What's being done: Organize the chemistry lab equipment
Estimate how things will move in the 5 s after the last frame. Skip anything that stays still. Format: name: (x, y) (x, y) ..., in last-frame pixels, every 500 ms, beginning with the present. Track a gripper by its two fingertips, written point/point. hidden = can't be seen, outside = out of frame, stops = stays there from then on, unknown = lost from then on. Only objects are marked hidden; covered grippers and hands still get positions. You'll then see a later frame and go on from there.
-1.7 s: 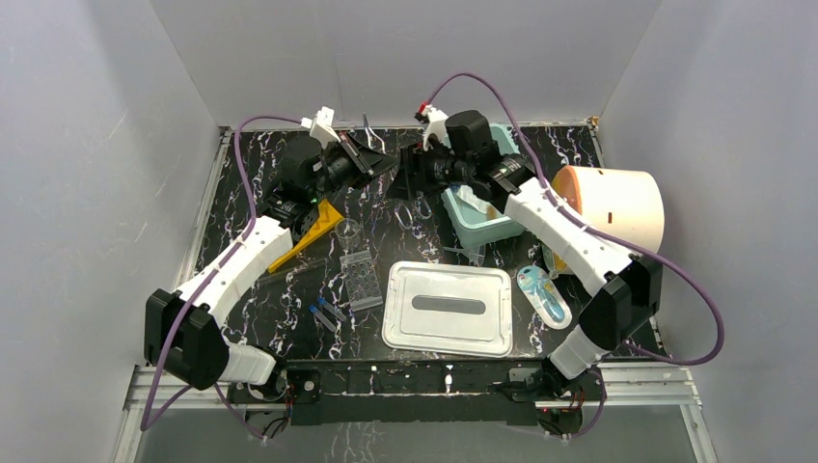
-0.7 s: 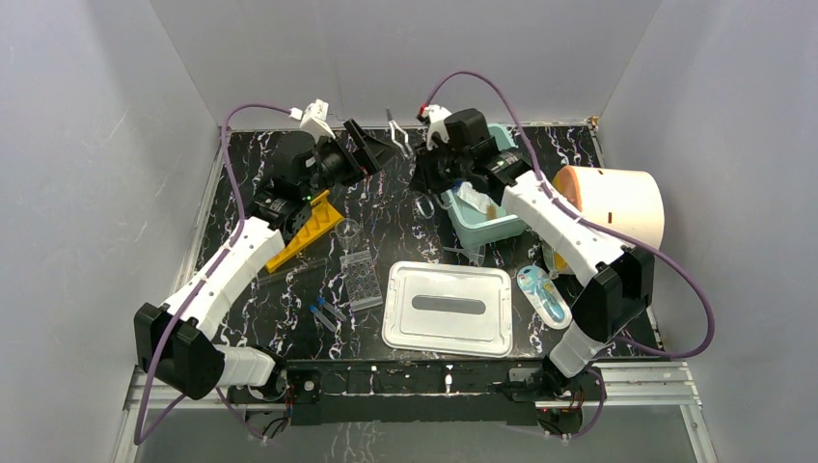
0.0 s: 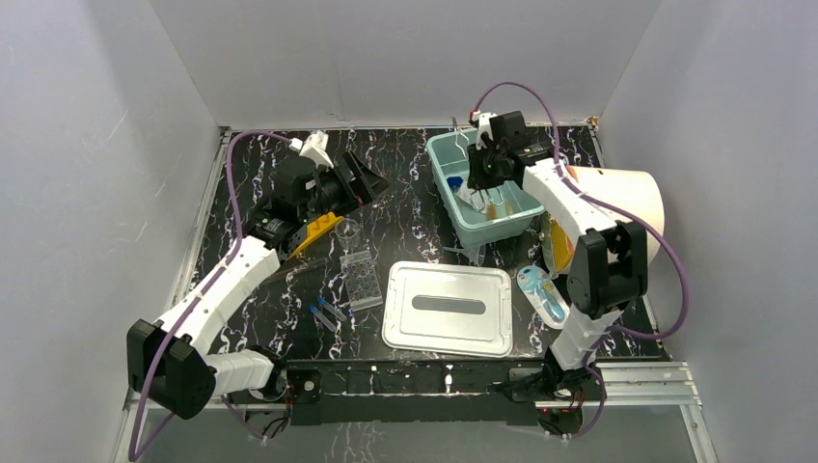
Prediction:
metal crucible tongs: (472, 168) (471, 189) (470, 196) stops
clear plastic funnel: (468, 253) (468, 253) (468, 253) (468, 253) (468, 253) (468, 253) (468, 253) (467, 252) (460, 254) (445, 247) (431, 198)
robot's left gripper: (366, 195)/(391, 183) (360, 205)/(387, 194) (357, 208)/(385, 197) (348, 209)/(378, 198) (340, 208)/(373, 197) (339, 213)/(372, 199) (341, 216)/(373, 201) (340, 216)/(373, 202) (339, 217)/(371, 203) (344, 228)/(375, 212) (352, 224)/(380, 209)
robot's right gripper: (470, 184)/(475, 183) (466, 203)/(470, 202) (465, 211)/(469, 210) (464, 192)/(478, 189) (483, 200)/(509, 198) (481, 257)/(500, 256) (470, 253)/(484, 253) (473, 253)/(480, 254) (468, 252)/(468, 252) (451, 254)/(451, 254) (440, 195)/(440, 195)

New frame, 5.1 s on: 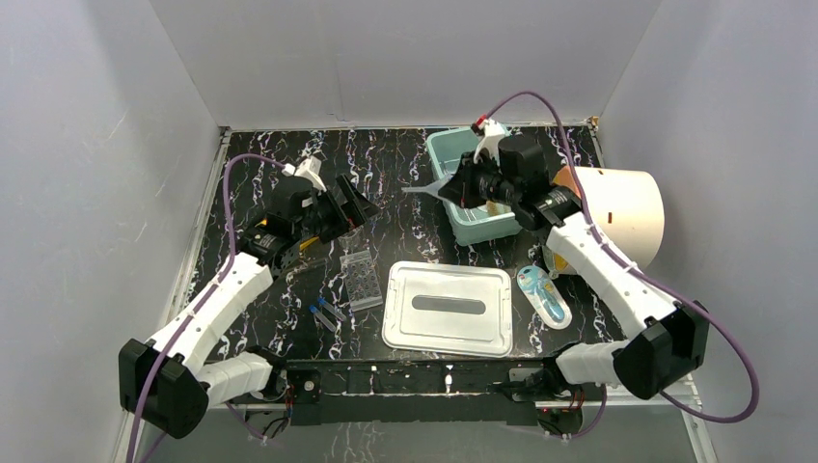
clear plastic funnel: (432, 189) hidden (477, 183) (475, 186) (475, 189) (475, 190) hidden (476, 191) stops
robot's left gripper: (352, 224)/(380, 208) (345, 223)/(374, 208) (341, 219)/(372, 204) (330, 221)/(363, 205) (327, 223)/(360, 206) (324, 235)/(357, 217) (295, 249)/(329, 226) (229, 224)/(267, 194) (227, 223)/(267, 195) (229, 223)/(269, 195) (237, 223)/(275, 195)
robot's right gripper: (441, 191)/(441, 191) (489, 155)/(489, 155) (490, 173)/(490, 173) (489, 170)/(489, 170) (484, 178)/(493, 180) (478, 155)/(494, 158) (399, 168)/(428, 157) (347, 230)/(369, 210) (329, 234)/(351, 213) (340, 239)/(356, 224) (345, 231)/(360, 217)

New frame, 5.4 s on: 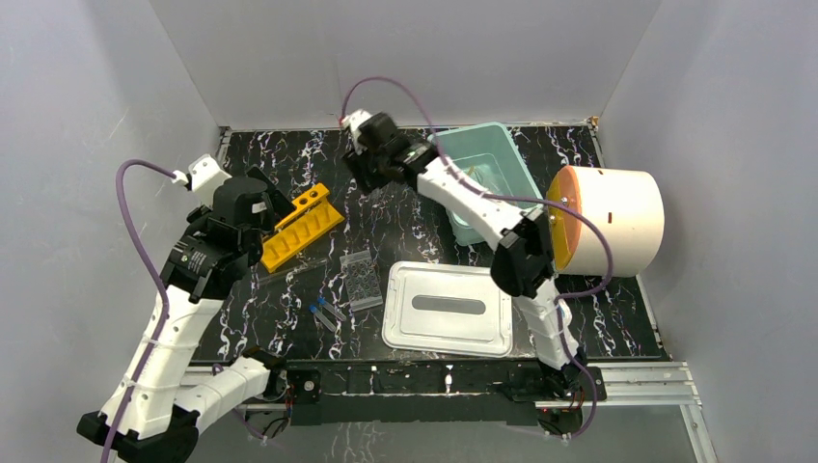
small glass beaker: hidden hidden (488, 184) (493, 203) (493, 205) (493, 205) hidden hidden hidden hidden (493, 205)
robot's left gripper: (239, 223)/(277, 194) (255, 212)/(295, 188) (277, 203)/(316, 182) (278, 207)/(316, 187) (278, 213)/(316, 193) (280, 215)/(318, 195) (284, 229)/(320, 207) (291, 261)/(322, 239) (288, 270)/(313, 247) stops
robot's right gripper: (360, 186)/(378, 173) (439, 135)/(463, 128) (483, 192)/(506, 188) (488, 207)/(509, 204) (485, 208)/(512, 204) (482, 182)/(514, 178) (472, 166)/(500, 162) (407, 182)/(434, 172) (384, 213)/(409, 201) (381, 250)/(405, 237) (405, 261)/(416, 248)

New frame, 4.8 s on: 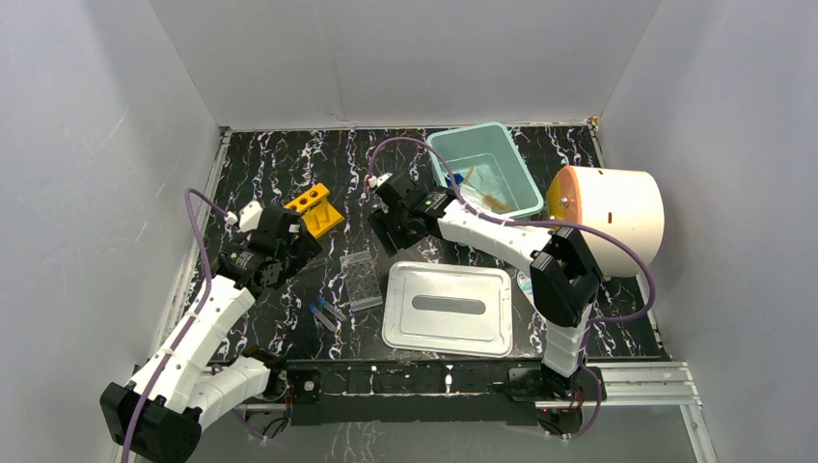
white bin lid: (447, 307) (448, 308) (446, 307) (441, 303) (434, 296) (423, 282) (409, 251) (396, 242) (386, 206) (378, 171) (393, 150)
robot's left gripper: (288, 270)/(313, 247) (289, 268)/(315, 247) (287, 266)/(314, 246) (287, 267)/(314, 246) (301, 262)/(330, 240) (332, 264)/(359, 245) (353, 254)/(373, 242) (370, 246)/(379, 244) (373, 232)/(375, 231) (358, 181)/(361, 180) (375, 159)/(377, 156)
robot's right gripper: (388, 250)/(409, 238) (408, 268)/(414, 259) (410, 267)/(414, 258) (415, 266)/(417, 263) (420, 258)/(421, 255) (415, 221)/(417, 218) (425, 193)/(428, 192) (422, 187)/(425, 186) (414, 178)/(428, 177) (432, 154)/(450, 156) (445, 150)/(462, 160)

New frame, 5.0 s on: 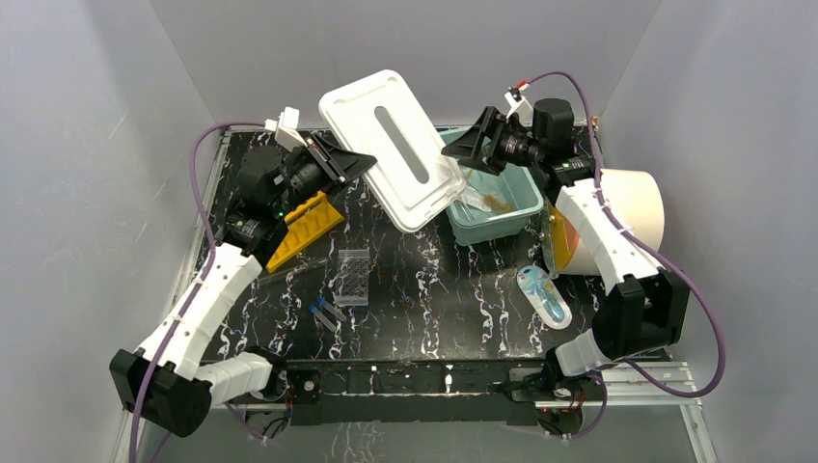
white bin lid: (392, 150) (403, 149) (416, 149) (432, 155) (450, 163) (464, 169) (472, 171) (478, 171) stops
robot's left gripper: (373, 160)/(375, 158) (384, 156)/(385, 153) (392, 151)/(393, 148) (410, 153)/(411, 149) (430, 159)/(431, 155) (433, 172)/(435, 166) (436, 180)/(442, 171) (437, 179)/(445, 168) (437, 182)/(446, 171) (436, 181)/(448, 167) (432, 186)/(444, 175)
robot's right gripper: (443, 149)/(459, 159) (464, 162)/(477, 164) (474, 167)/(485, 168) (493, 150)/(512, 150) (503, 151)/(523, 151) (506, 153)/(527, 153) (502, 163)/(526, 162) (510, 167)/(529, 165) (517, 170)/(533, 168) (527, 172)/(536, 171) (524, 175)/(533, 174)

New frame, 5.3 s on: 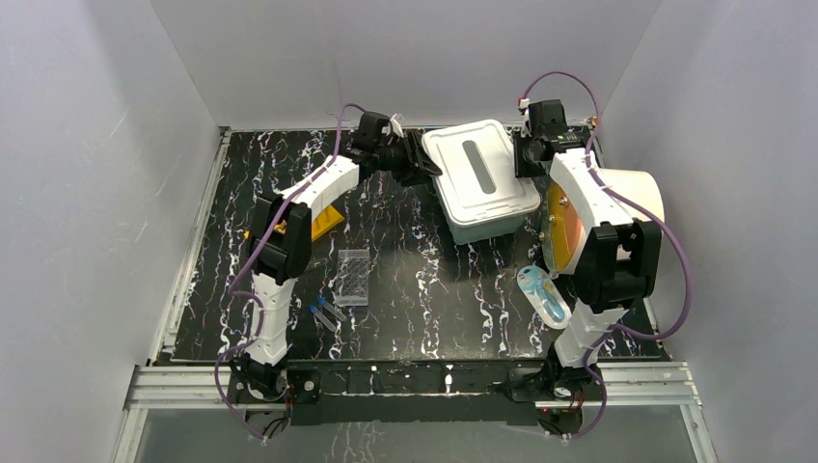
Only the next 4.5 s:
white bin lid: (481, 171) (468, 165) stops
teal plastic bin: (481, 183) (468, 178) stops
robot's left gripper: (430, 181)/(439, 174) (417, 173)/(428, 167) (390, 168)/(417, 158) (306, 193)/(343, 182) (221, 167)/(263, 141) (200, 175)/(242, 145) (203, 177)/(245, 147) (209, 175)/(250, 147) stops
robot's right gripper: (517, 174)/(526, 173) (502, 167)/(510, 166) (494, 151)/(515, 150) (426, 162)/(448, 156) (338, 245)/(350, 227) (312, 266)/(320, 248) (306, 272)/(311, 255) (310, 275)/(313, 262) (311, 277)/(313, 267) (309, 276)/(309, 270)

